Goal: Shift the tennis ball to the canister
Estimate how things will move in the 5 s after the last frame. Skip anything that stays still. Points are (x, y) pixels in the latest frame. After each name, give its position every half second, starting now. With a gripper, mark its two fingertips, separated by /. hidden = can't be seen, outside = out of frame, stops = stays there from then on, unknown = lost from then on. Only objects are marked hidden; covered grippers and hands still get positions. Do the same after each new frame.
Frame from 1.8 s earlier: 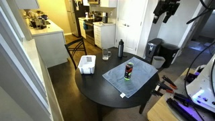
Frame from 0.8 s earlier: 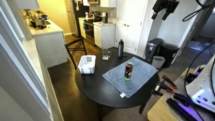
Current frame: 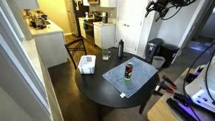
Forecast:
gripper: (155, 21)/(146, 17) (154, 25)/(145, 21) (154, 33)/(146, 29) (154, 40)/(146, 37) (154, 40)/(146, 37) (154, 39)/(145, 36) (150, 41)/(142, 39) (147, 49)/(140, 47) (145, 54)/(138, 52) (142, 56)/(136, 55) (141, 56)/(134, 55)

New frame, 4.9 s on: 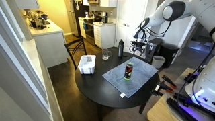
yellow-green tennis ball: (131, 64) (131, 64) (131, 64) (130, 64) (130, 64) (130, 64) (126, 62) (121, 60) (118, 59) stops
gripper: (141, 56)/(134, 55) (141, 56)/(134, 55) (137, 58)/(131, 56) (133, 63)/(127, 61) (132, 66)/(127, 63) (131, 66)/(128, 64) (128, 63)/(124, 61) (123, 60)/(119, 59) (121, 60)/(116, 58) stops

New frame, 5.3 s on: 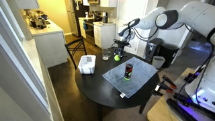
yellow-green tennis ball: (117, 58) (115, 53) (117, 55) (125, 56) (131, 58) (132, 58) (131, 60) (128, 60) (127, 61) (128, 61) (129, 64)
gripper: (120, 59)/(115, 57) (118, 54)/(113, 52) (121, 55)/(115, 54) (128, 56)/(122, 56) (135, 59)/(128, 58) (135, 59)/(130, 58) (134, 60)/(128, 59) (131, 61)/(125, 59) (130, 61)/(124, 60) (131, 62)/(125, 60) (133, 61)/(127, 60)

